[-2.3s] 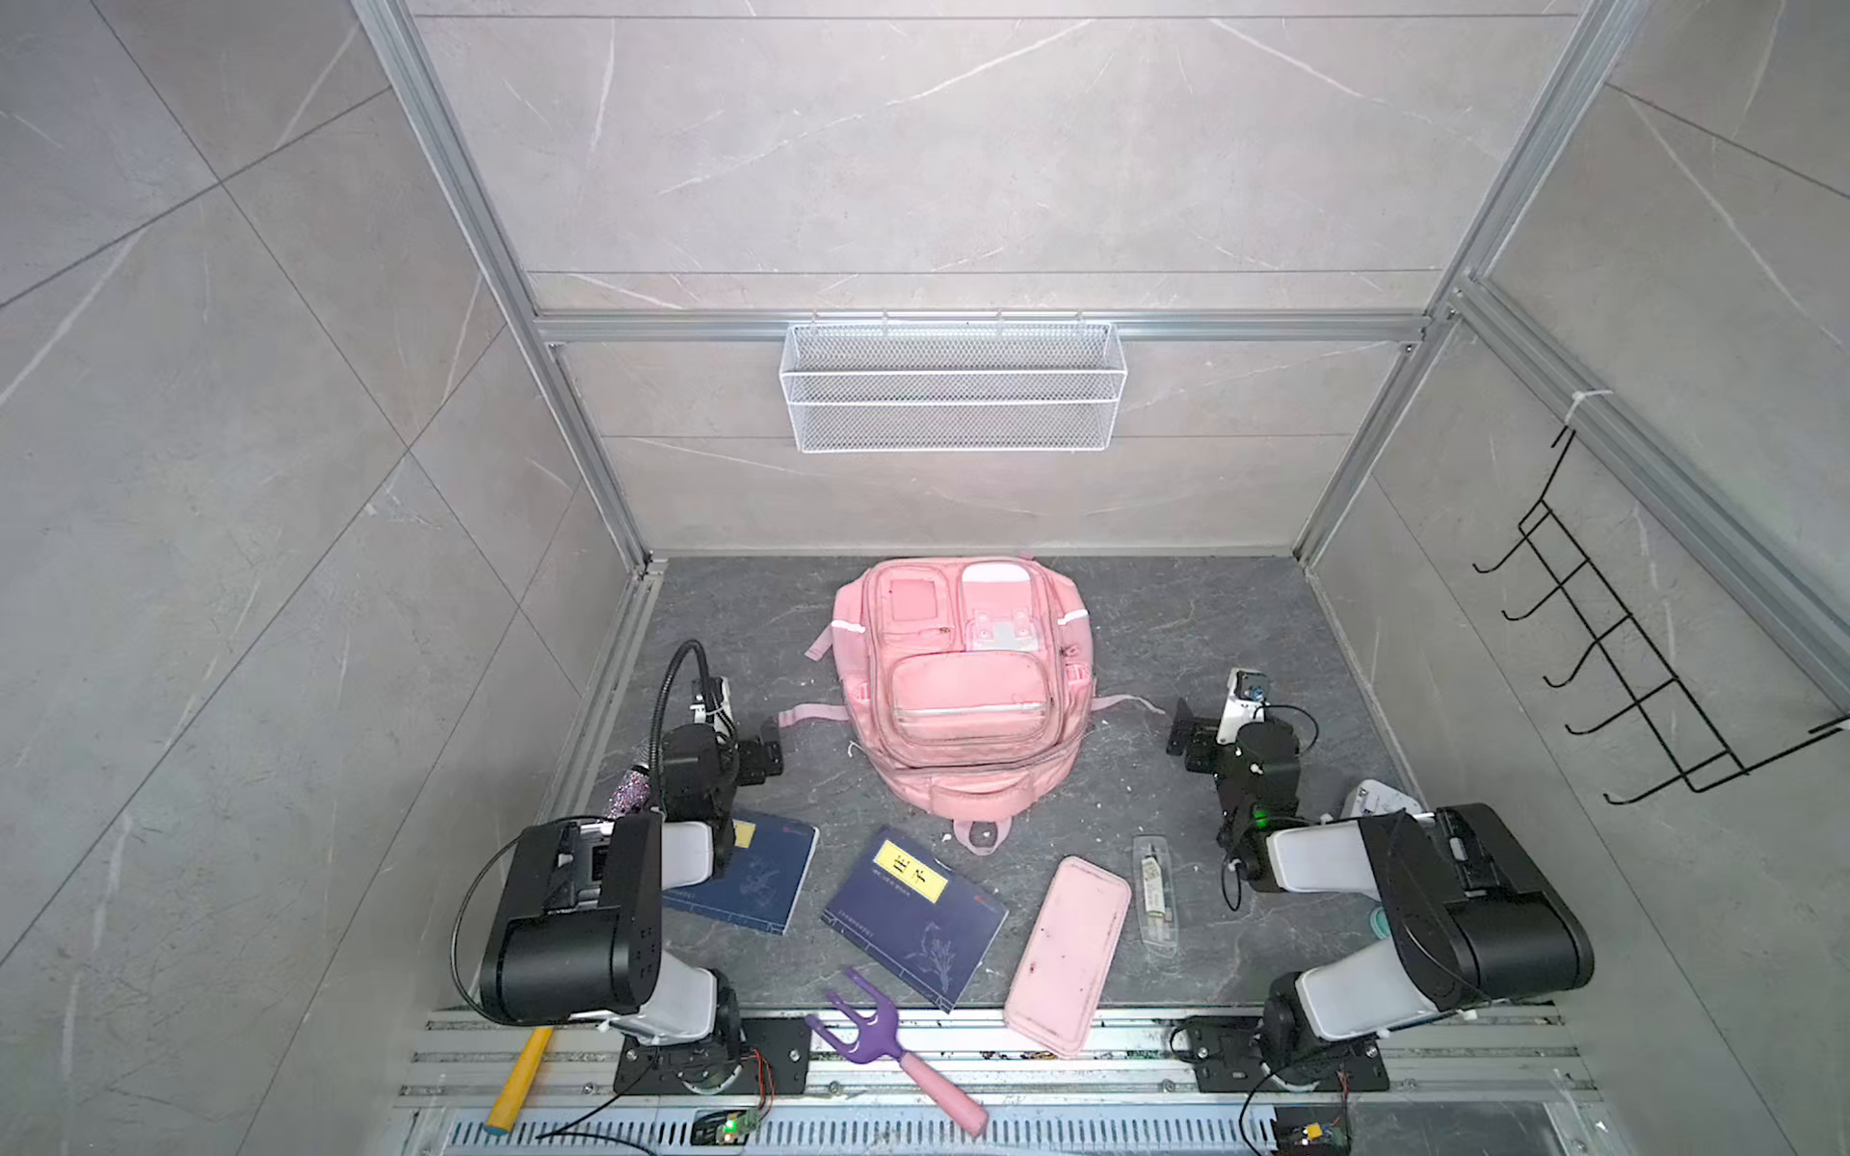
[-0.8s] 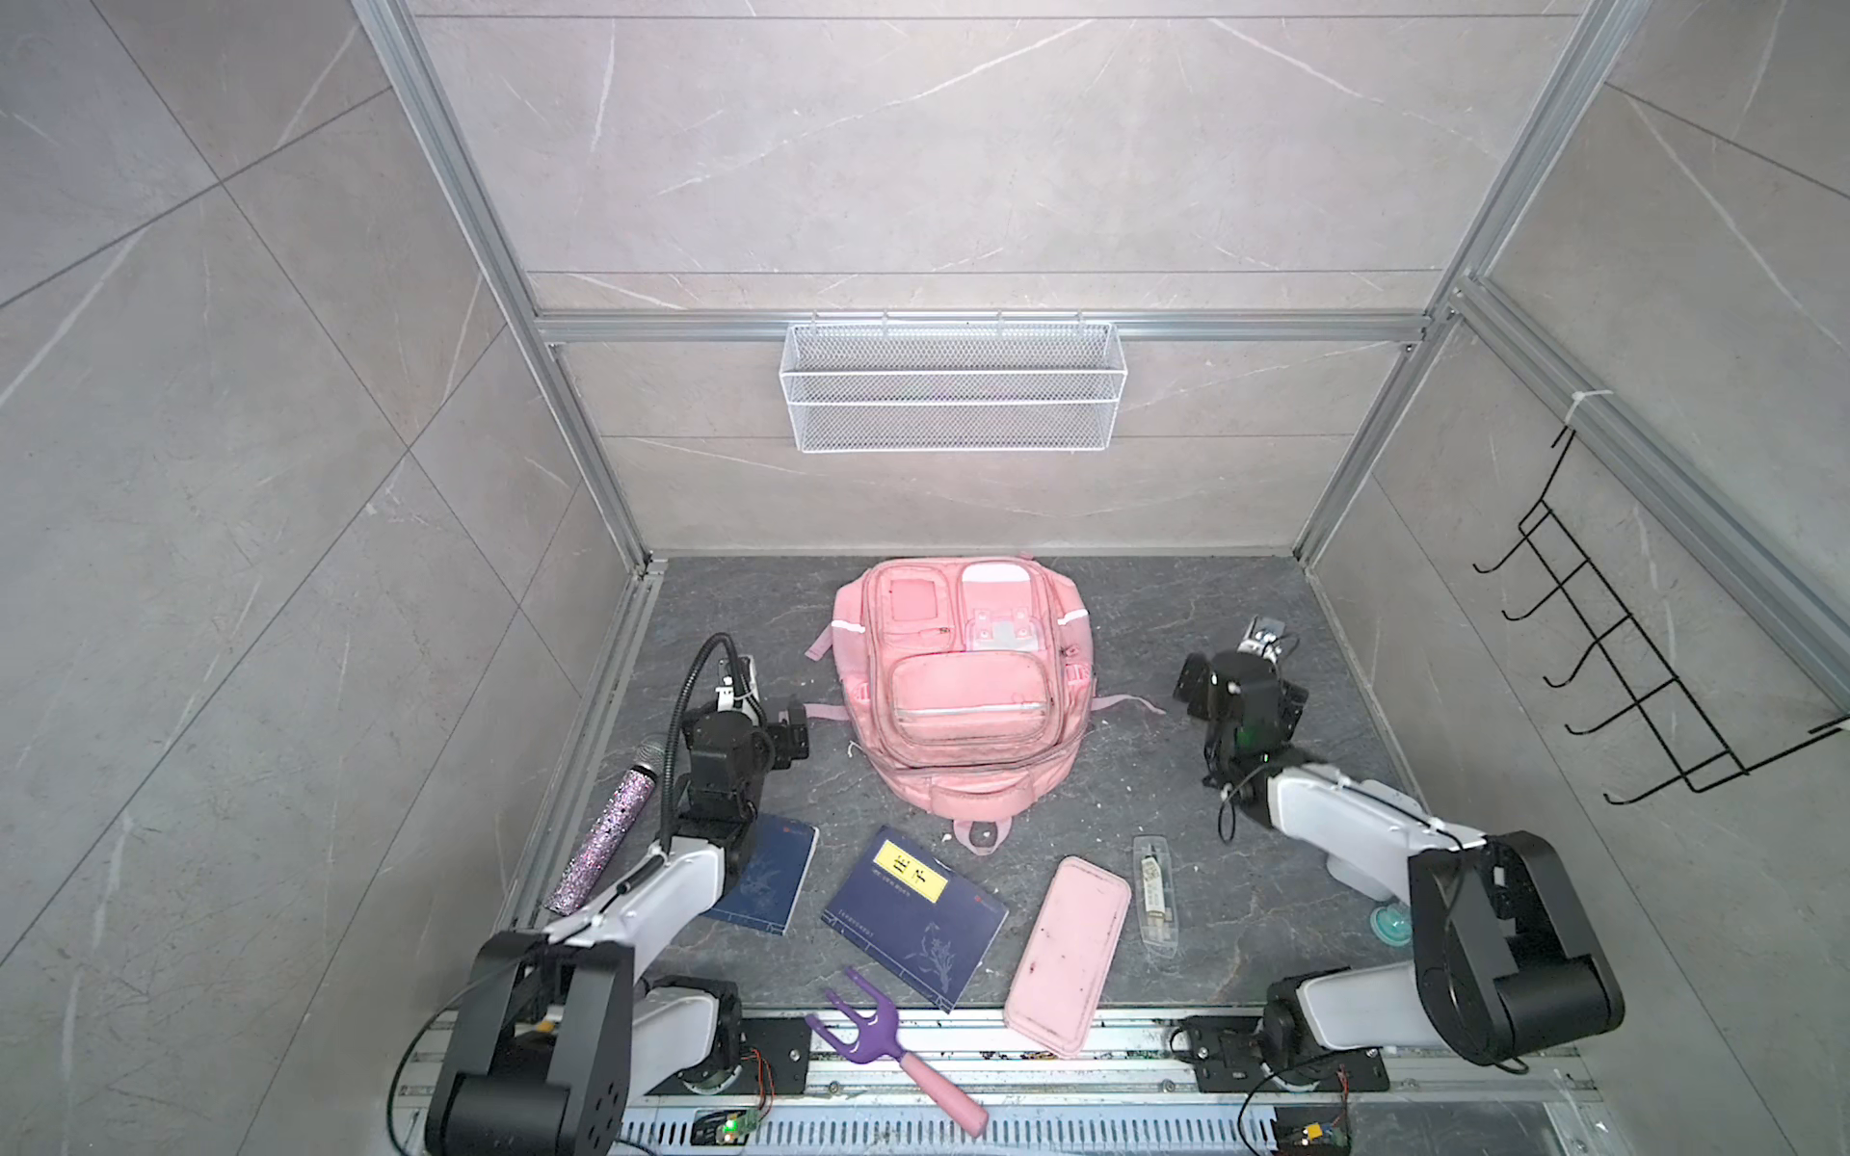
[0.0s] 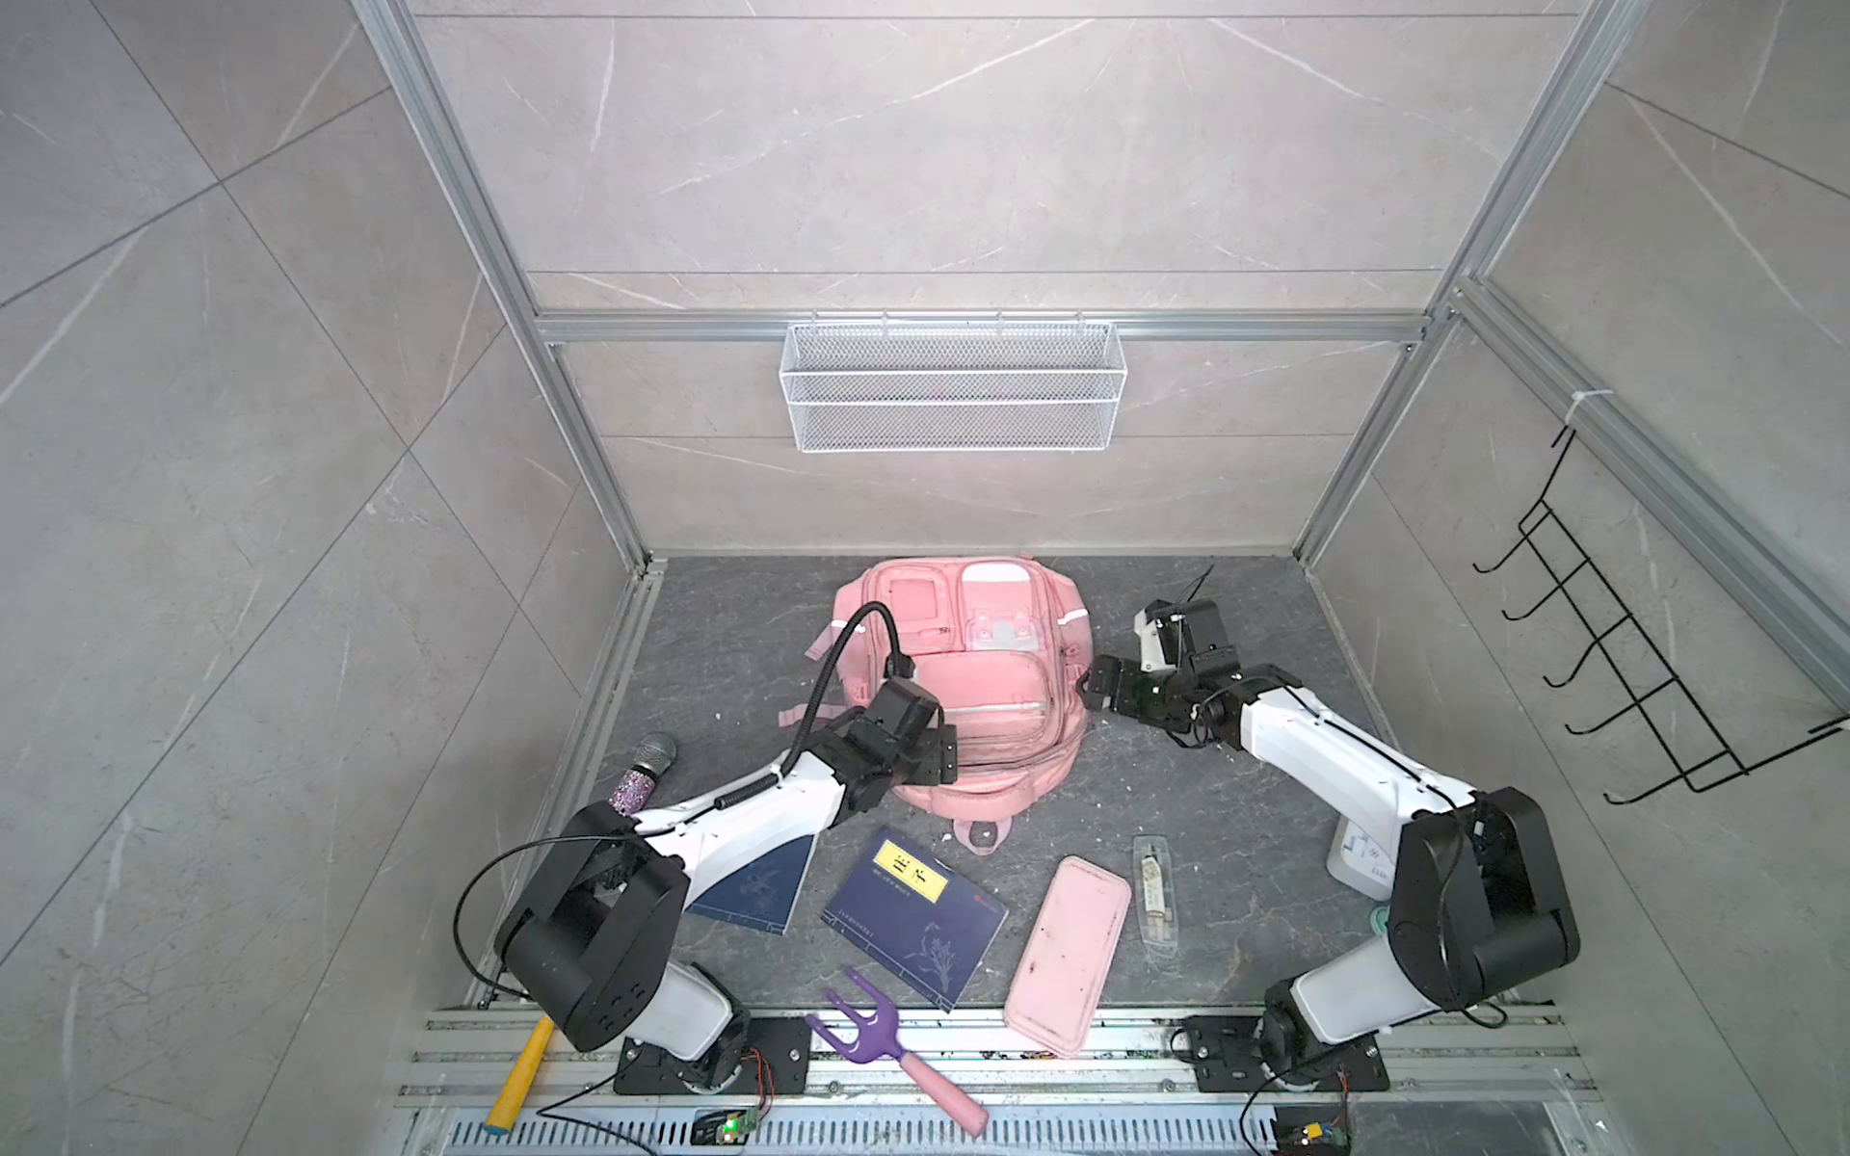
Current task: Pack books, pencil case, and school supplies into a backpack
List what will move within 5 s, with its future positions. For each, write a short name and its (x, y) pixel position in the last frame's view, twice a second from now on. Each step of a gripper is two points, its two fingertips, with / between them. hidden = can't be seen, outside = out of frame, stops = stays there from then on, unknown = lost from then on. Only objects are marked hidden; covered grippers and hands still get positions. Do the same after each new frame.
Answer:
pink backpack: (963, 688) (963, 688) (962, 683) (955, 664) (951, 656) (948, 650) (945, 650) (942, 650) (939, 653) (929, 660) (918, 664)
robot's left gripper: (889, 743)/(947, 742) (887, 794)/(944, 786) (889, 793)/(941, 784) (857, 765)/(897, 753) (813, 741)/(854, 726) (894, 716)/(940, 713) (985, 703)/(1022, 719) (997, 720)/(1014, 730) (1003, 726)/(1003, 726) (986, 735)/(986, 735) (967, 733)/(967, 733)
robot's right gripper: (1081, 686)/(1141, 702) (1046, 726)/(1100, 737) (1028, 748)/(1071, 756) (1021, 768)/(1040, 771) (1015, 733)/(1061, 732) (1046, 701)/(1092, 707) (1090, 720)/(1133, 728) (1102, 733)/(1140, 742) (1077, 715)/(1112, 723) (1050, 707)/(1081, 714) (1014, 726)/(1047, 725)

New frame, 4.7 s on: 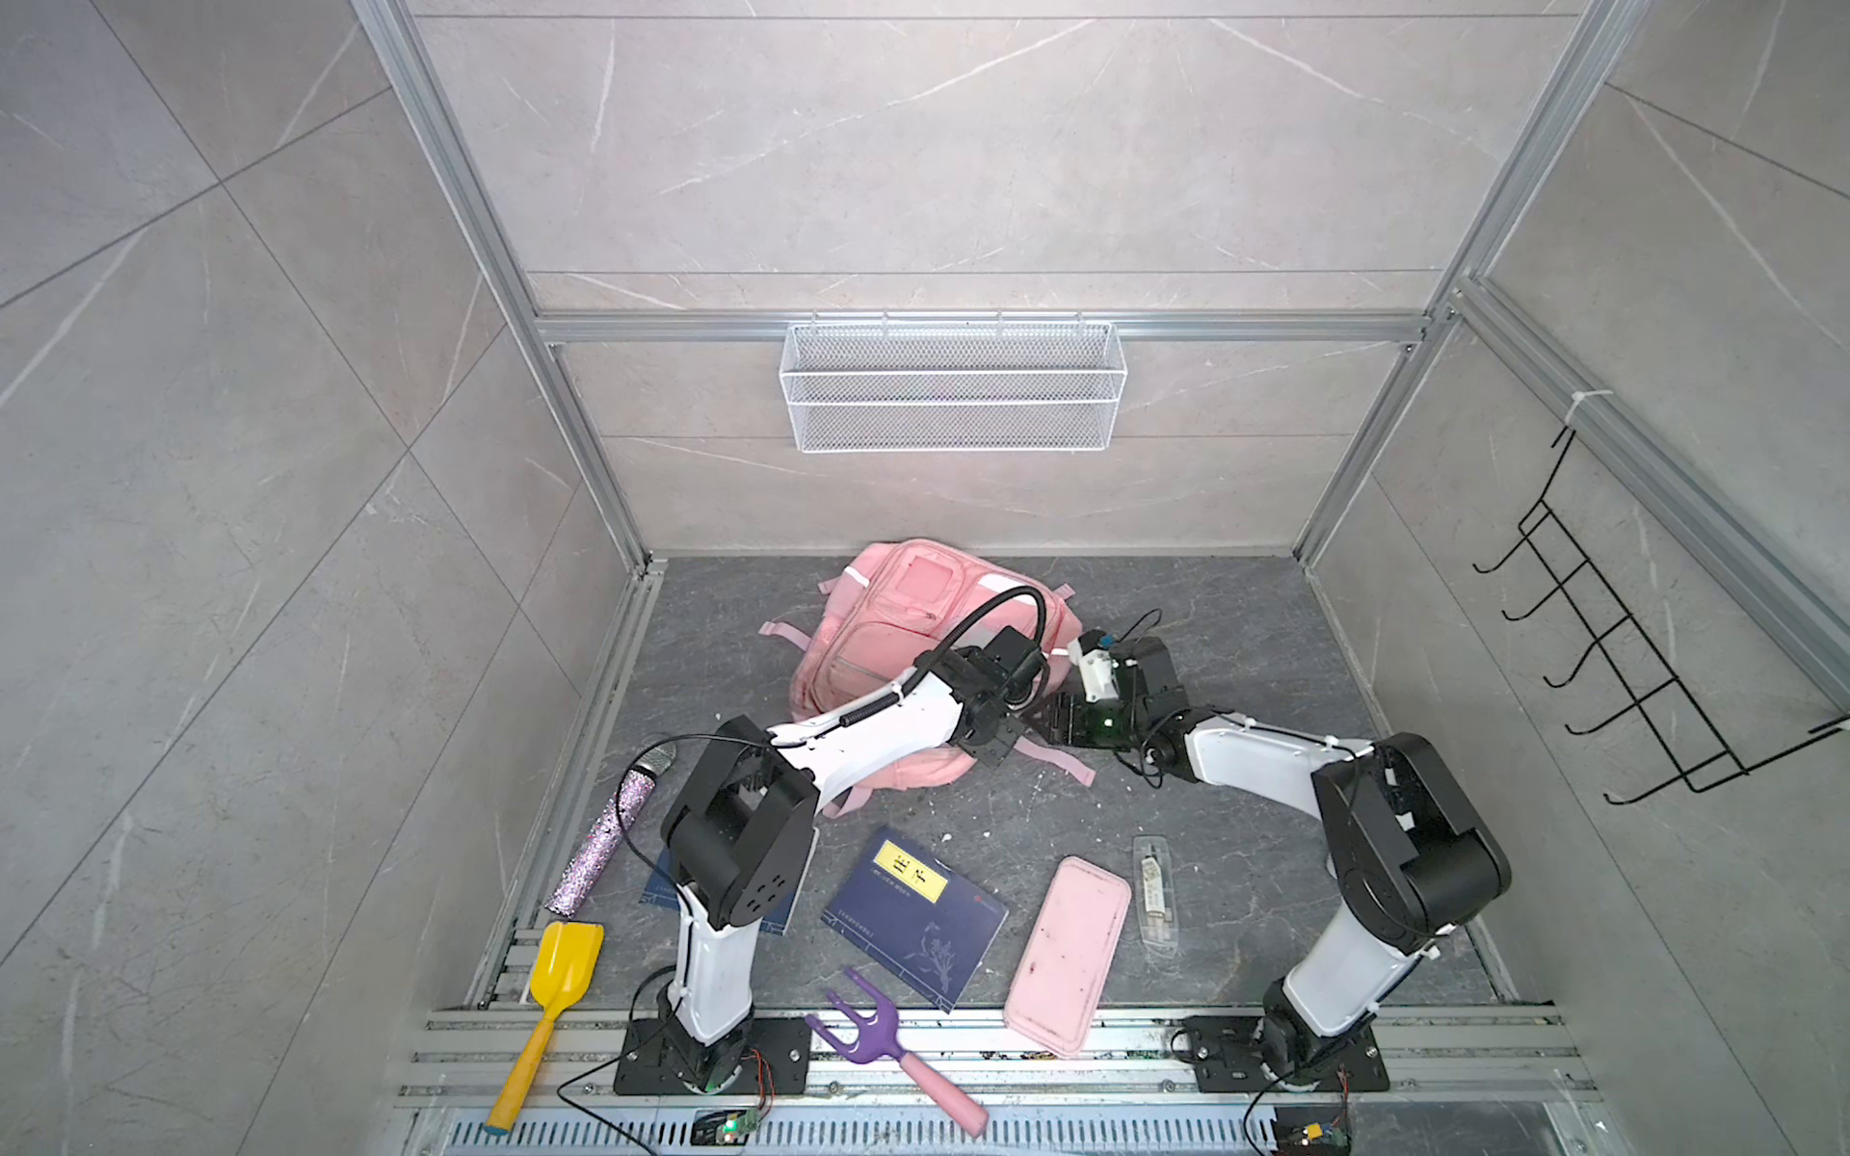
pink backpack: (925, 662) (914, 665) (909, 665) (905, 665) (905, 665) (905, 665) (916, 670) (945, 676) (970, 682) (980, 684) (985, 687)
robot's left gripper: (982, 734)/(982, 734) (963, 733)/(963, 733) (958, 730)/(958, 730) (954, 724)/(954, 724) (948, 724)/(948, 724) (947, 723)/(947, 723) (952, 741)/(952, 741) (1000, 744)/(1000, 744) (1008, 745)/(1017, 753) (948, 751)/(973, 771) (935, 773)/(966, 797)
robot's right gripper: (1028, 716)/(1059, 718) (1013, 722)/(1044, 720) (1004, 724)/(1026, 721) (1001, 719)/(1015, 716) (1004, 717)/(1009, 716) (1011, 723)/(1015, 723) (1008, 757)/(1012, 756) (1023, 761)/(1027, 761) (1063, 750)/(1067, 750) (1080, 738)/(1084, 739) (1078, 755)/(1082, 755)

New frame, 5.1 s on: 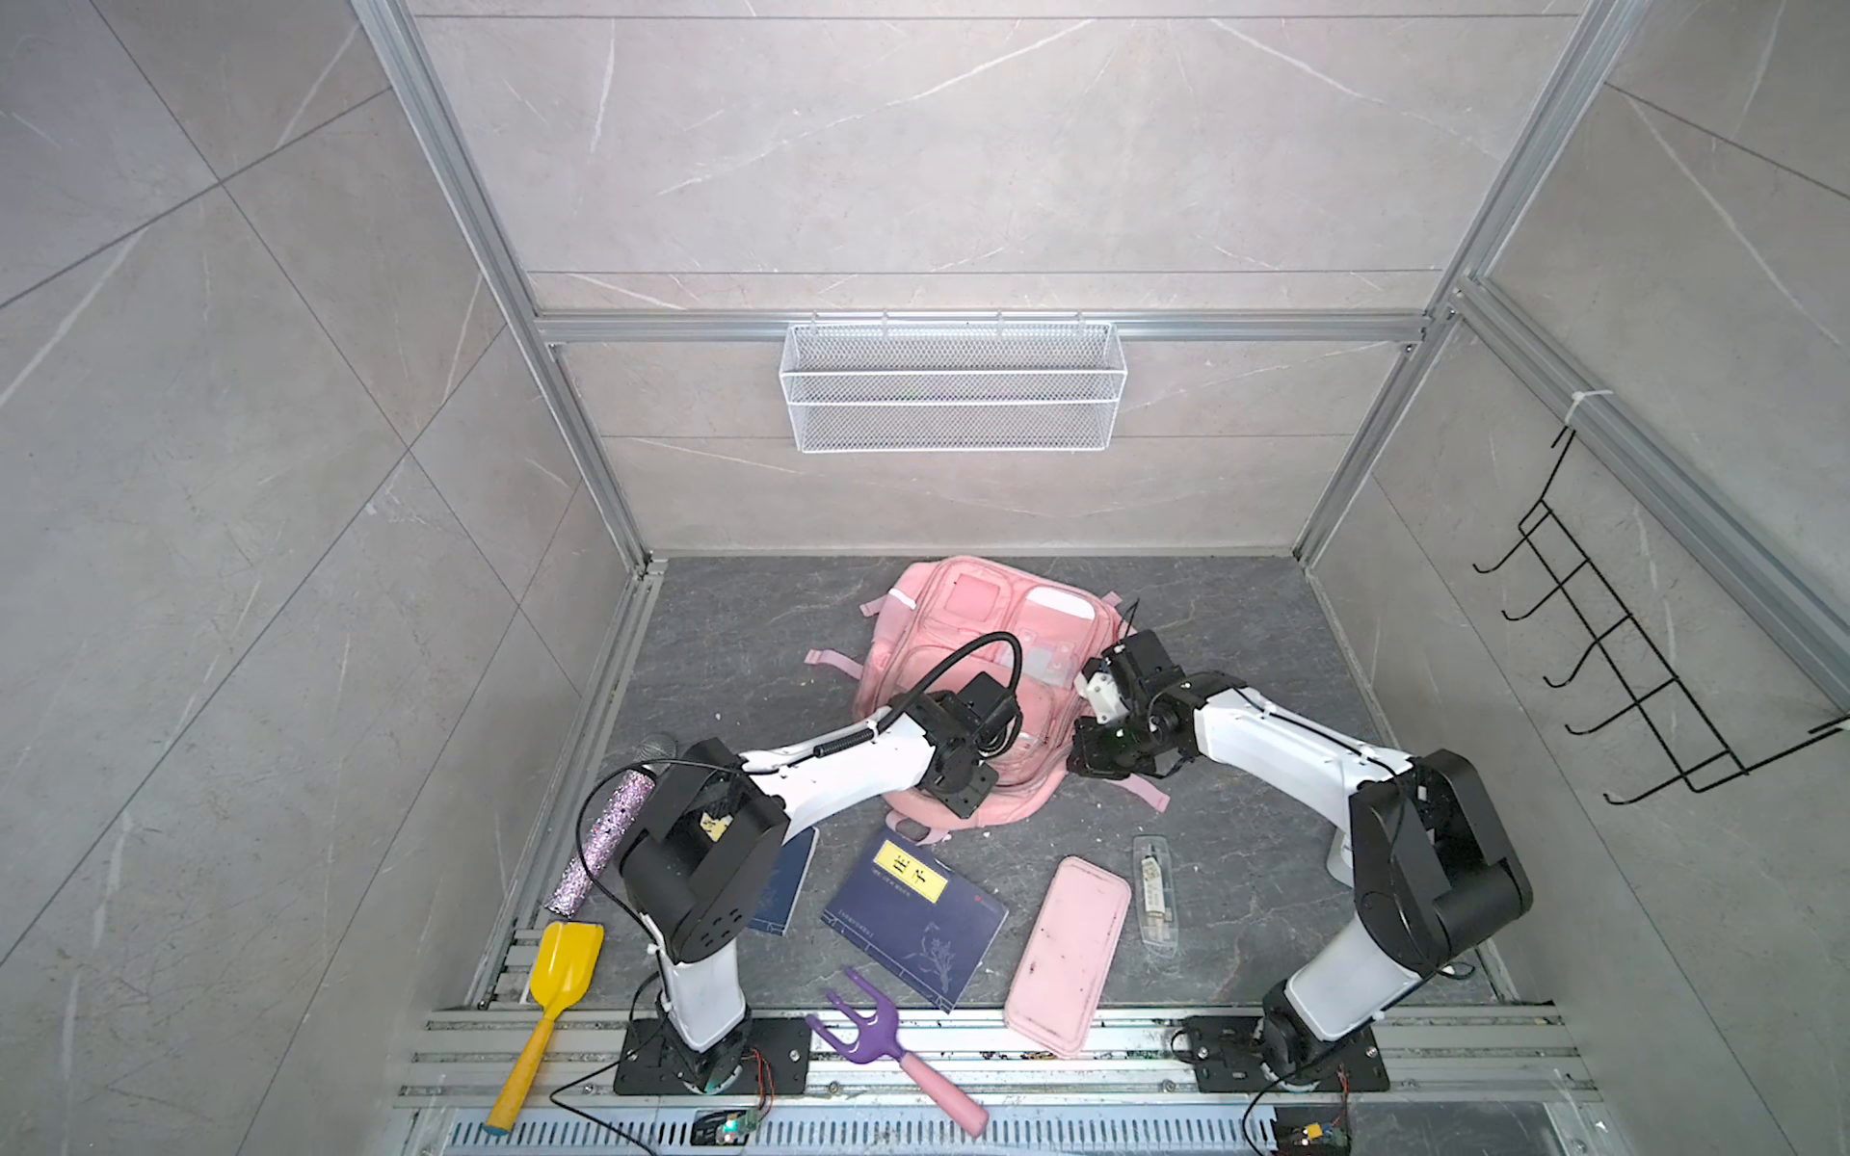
pink backpack: (986, 688) (985, 687) (987, 683) (1005, 674) (1015, 677) stops
robot's left gripper: (944, 774)/(970, 794) (967, 754)/(989, 769) (942, 736)/(970, 754) (926, 715)/(958, 732) (969, 712)/(998, 732) (985, 719)/(1011, 743) (1006, 725)/(1006, 725) (1007, 717)/(1007, 717) (965, 670)/(986, 681) (937, 627)/(961, 634) (908, 636)/(931, 635)
robot's right gripper: (1069, 766)/(1073, 766) (1020, 810)/(1025, 809) (1012, 803)/(1016, 803) (1081, 757)/(1085, 758) (1087, 765)/(1091, 766) (1086, 767)/(1090, 768) (1062, 786)/(1067, 786) (1020, 784)/(1024, 785) (1035, 774)/(1040, 775) (1070, 778)/(1074, 779) (1078, 779)/(1082, 780)

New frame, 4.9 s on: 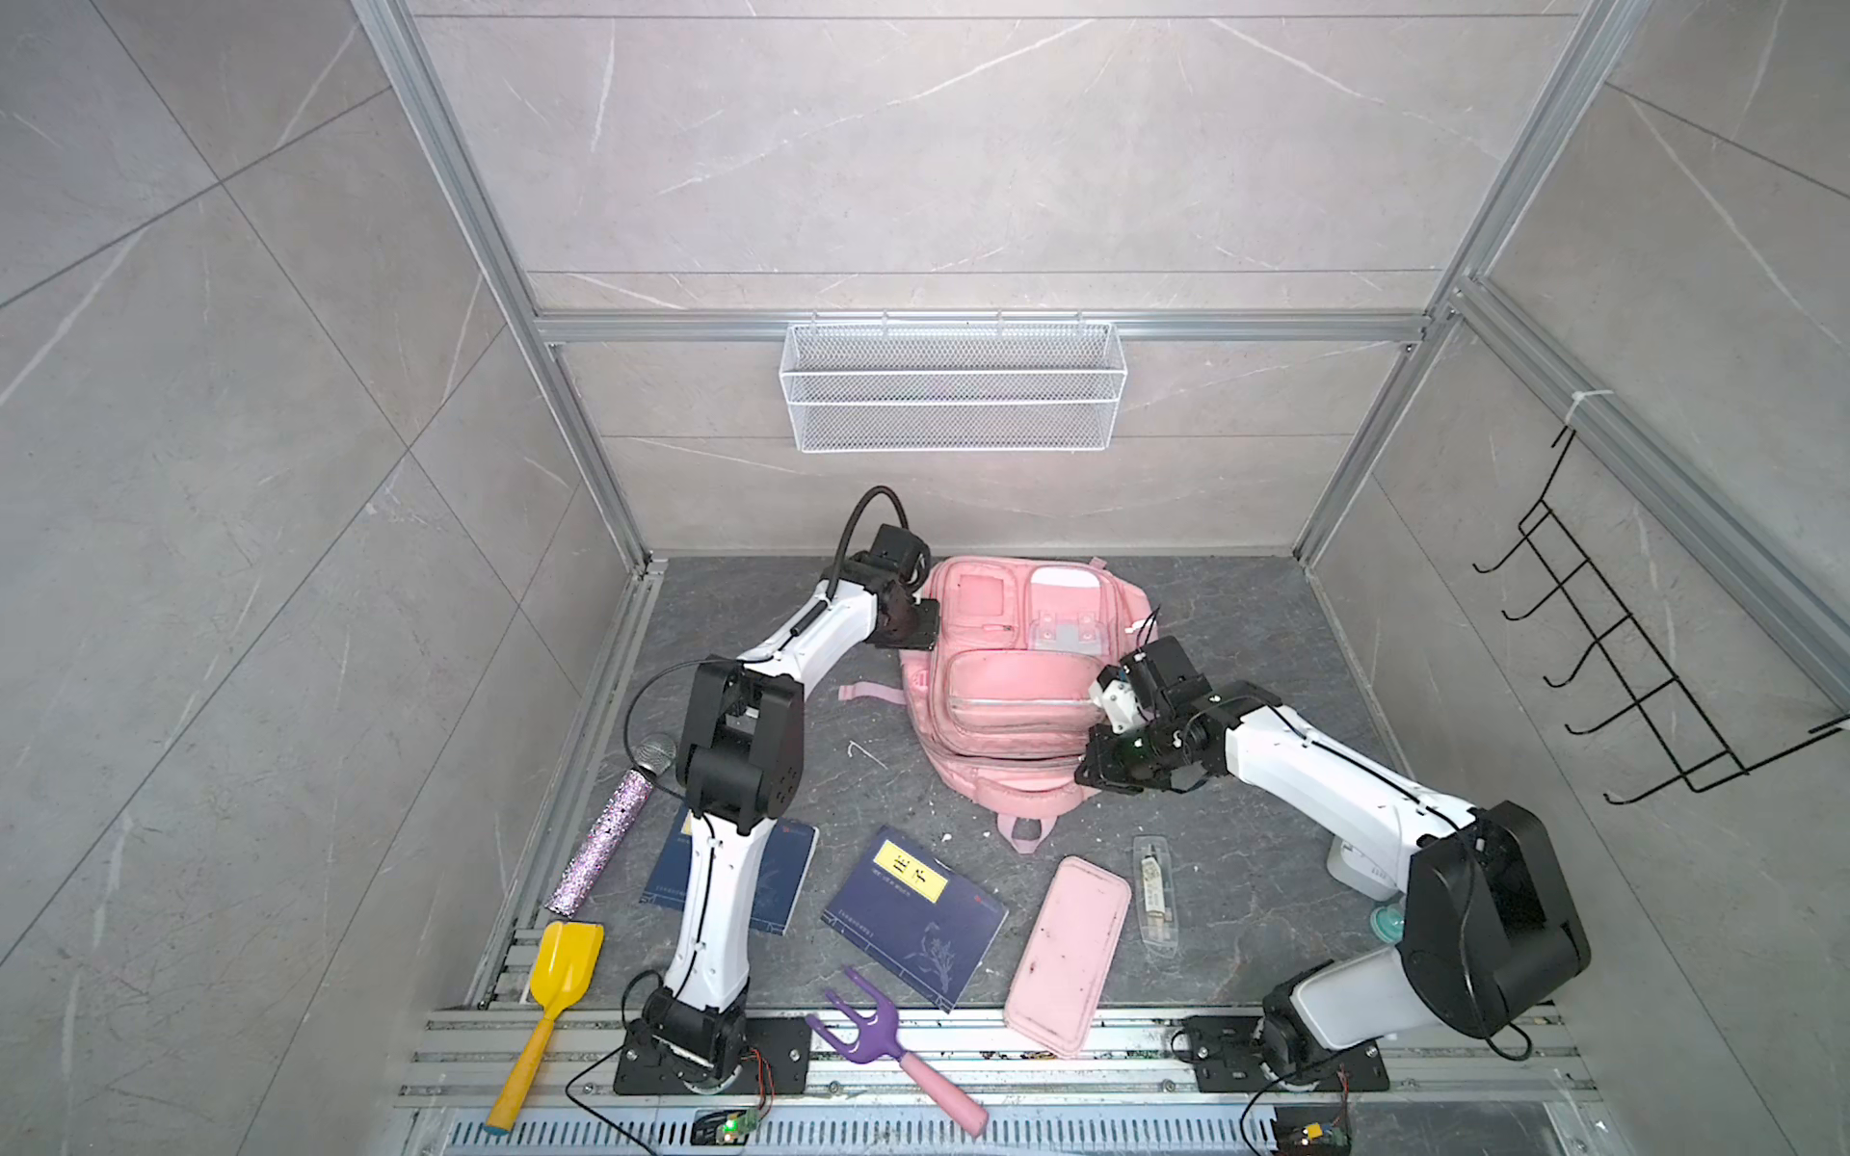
pink backpack: (1023, 682) (1023, 685) (1021, 688) (1019, 692) (1013, 694) (997, 704) (964, 673) (973, 672) (989, 688) stops
robot's left gripper: (912, 636)/(935, 637) (931, 637)/(952, 633) (931, 646)/(951, 643) (941, 643)/(942, 643) (943, 641)/(944, 641) (934, 639)/(934, 638) (883, 642)/(884, 642) (908, 647)/(909, 646) stops
robot's right gripper: (1077, 779)/(1081, 780) (1076, 781)/(1080, 781) (1072, 784)/(1076, 785) (1042, 799)/(1046, 799) (987, 810)/(991, 810) (891, 812)/(895, 811) (963, 765)/(967, 765) (997, 756)/(1001, 756) (967, 787)/(971, 787) (933, 804)/(937, 804) (887, 819)/(891, 819)

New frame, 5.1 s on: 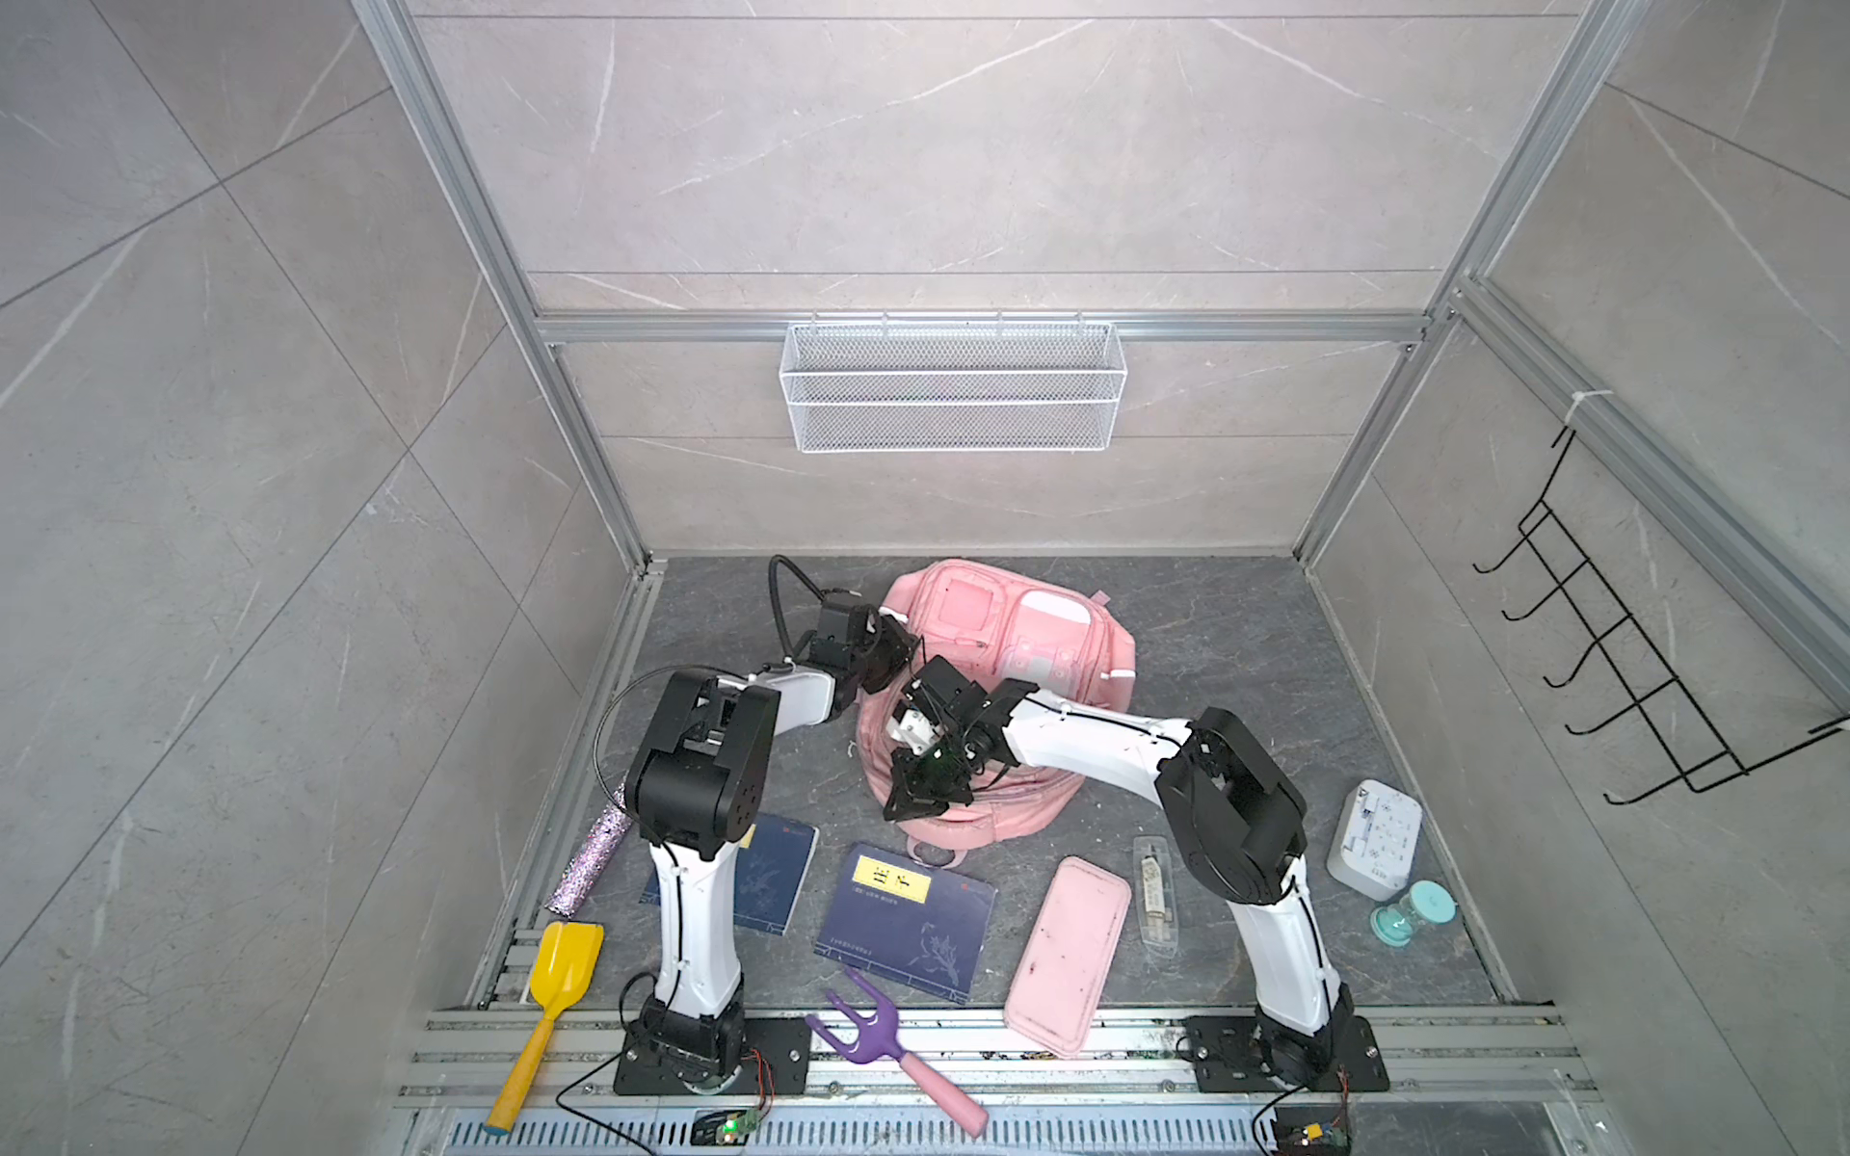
pink backpack: (991, 699) (986, 688) (986, 668) (992, 678) (978, 677) (953, 653) (958, 644) stops
robot's left gripper: (919, 642)/(920, 642) (898, 654)/(898, 653) (919, 657)/(919, 656) (931, 655)/(931, 654) (915, 665)/(916, 664) (913, 694)/(917, 688) (933, 697)/(939, 691) stops
robot's right gripper: (886, 817)/(890, 817) (944, 783)/(948, 784) (1003, 775)/(1007, 775) (961, 816)/(965, 816) (958, 800)/(963, 800) (1033, 743)/(1037, 743) (1051, 773)/(1061, 772) (1051, 757)/(1076, 755) (1037, 757)/(1057, 754) stops

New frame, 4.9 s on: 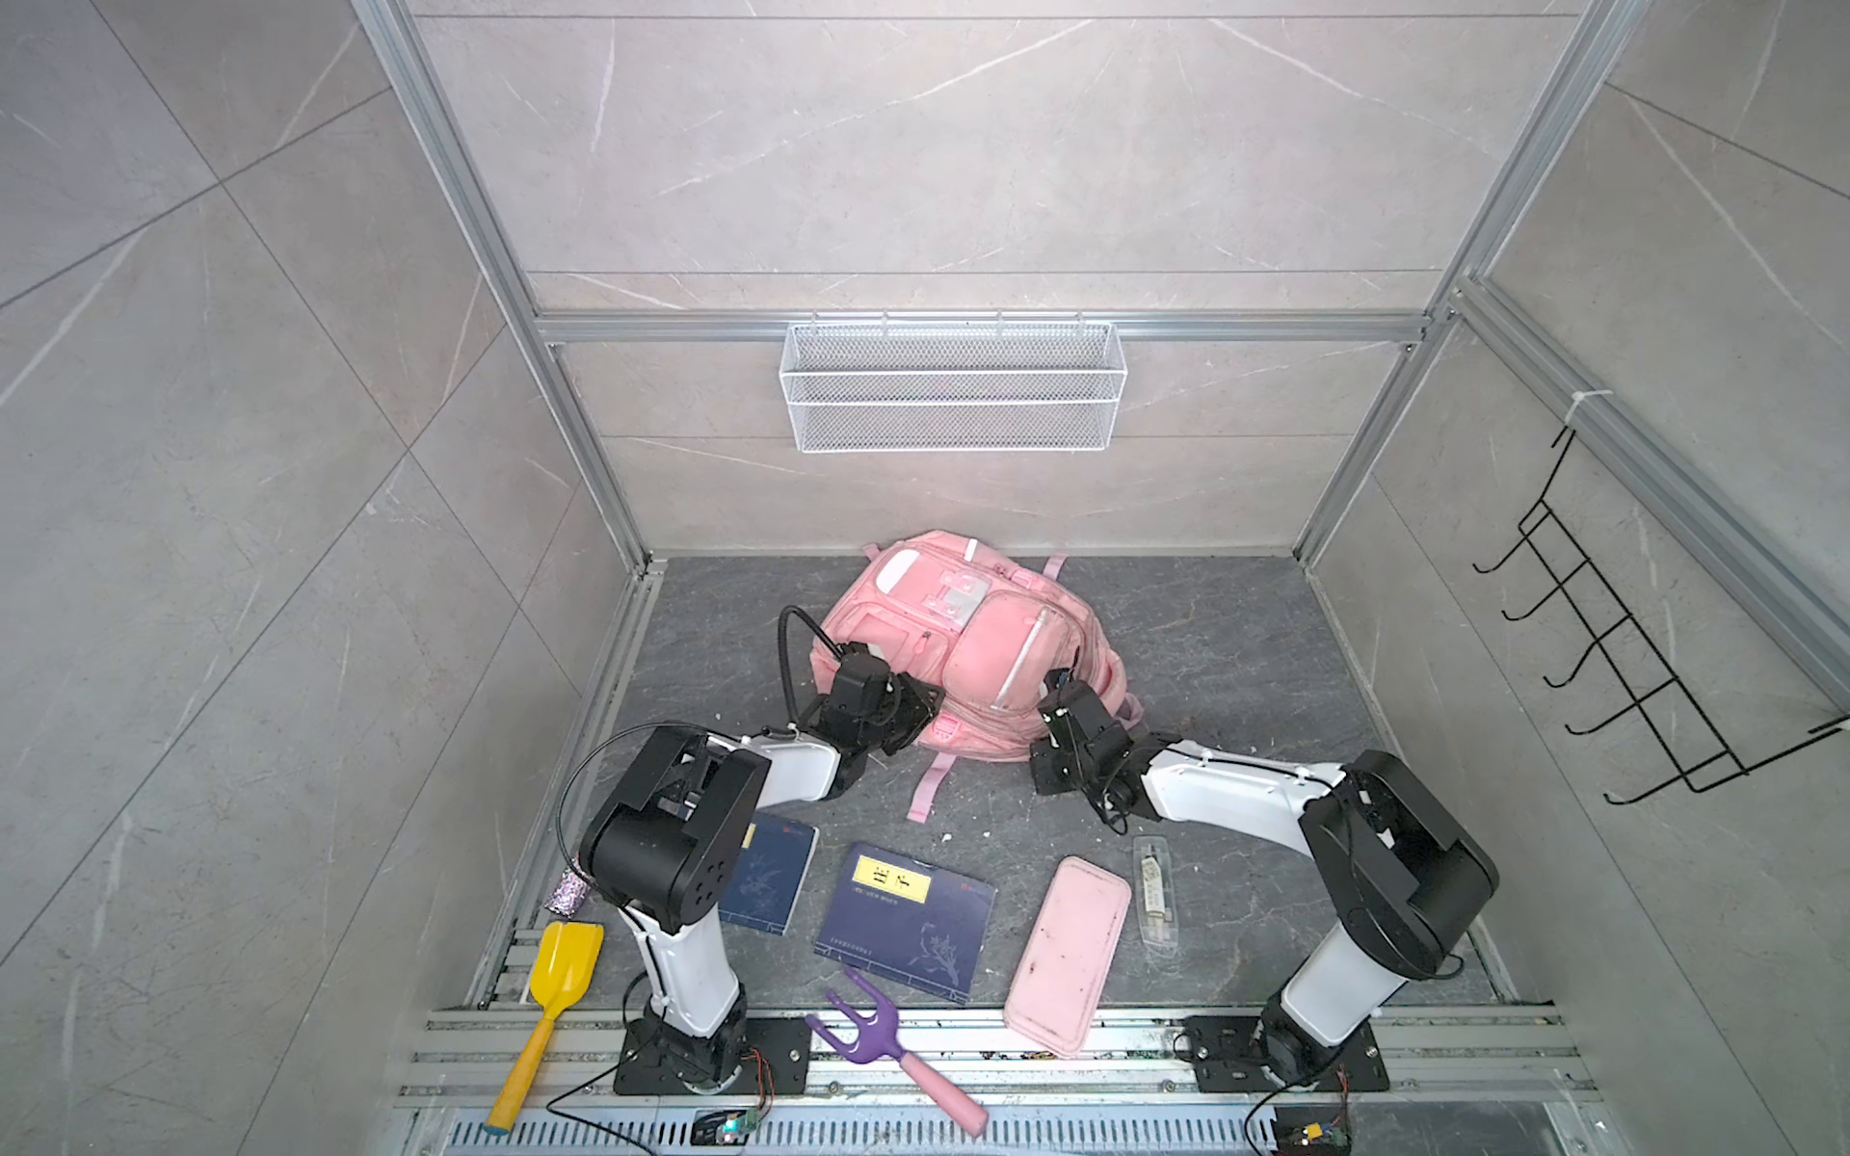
pink backpack: (968, 647) (968, 647) (973, 647) (998, 648) (1013, 652) (1041, 648) (1055, 651) (1056, 654) (1058, 656) (1048, 664) (1023, 670)
robot's left gripper: (938, 701)/(946, 693) (938, 701)/(946, 693) (942, 698)/(950, 690) (948, 682)/(954, 673) (938, 679)/(942, 672) (901, 705)/(908, 698) (929, 584)/(951, 578) (930, 604)/(951, 600) (938, 608)/(957, 605) (938, 618)/(938, 618) (907, 626)/(907, 626)
robot's right gripper: (1037, 756)/(1058, 753) (1041, 752)/(1060, 749) (1049, 754)/(1055, 753) (1010, 777)/(1015, 776) (958, 777)/(963, 775) (1049, 767)/(1053, 766) (1068, 787)/(1073, 786) (1073, 794)/(1078, 794) (1072, 795)/(1076, 795) (1061, 804)/(1066, 803) (996, 813)/(1001, 811)

